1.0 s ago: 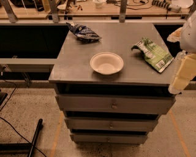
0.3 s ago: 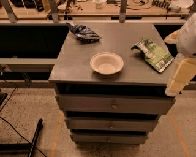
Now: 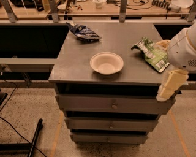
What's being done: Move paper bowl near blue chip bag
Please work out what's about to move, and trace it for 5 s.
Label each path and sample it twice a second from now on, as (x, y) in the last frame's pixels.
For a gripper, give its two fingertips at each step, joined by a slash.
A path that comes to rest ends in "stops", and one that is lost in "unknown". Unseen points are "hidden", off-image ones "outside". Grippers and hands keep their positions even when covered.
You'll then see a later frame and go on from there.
white paper bowl: (107, 63) (107, 63) (107, 63) (107, 63) (107, 63) (107, 63) (107, 63) (107, 63) (104, 60) (103, 57) (103, 55)
robot gripper with beige fingers: (154, 46)/(160, 99) (133, 42)/(140, 92) (132, 36)/(139, 88) (126, 31)/(130, 80) (123, 31)/(126, 77) (121, 32)/(124, 76) (117, 34)/(121, 75) (112, 35)/(117, 75) (109, 44)/(113, 68) (110, 51)/(112, 61) (110, 52)/(111, 60)

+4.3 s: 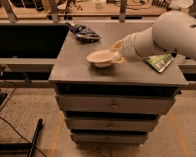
white paper bowl: (103, 58) (103, 56) (103, 54) (104, 50) (107, 41) (110, 33) (110, 27) (109, 24) (107, 22) (107, 27) (106, 32)
robot gripper with beige fingers: (110, 51)/(112, 61) (110, 52)/(112, 60) (110, 53)/(111, 60) (110, 51)/(111, 57) (113, 43)/(114, 48) (115, 35)/(116, 40) (115, 30)/(116, 34) (114, 26)/(114, 31) (112, 24)/(113, 29) (111, 29)/(112, 33) (110, 33)/(110, 37)

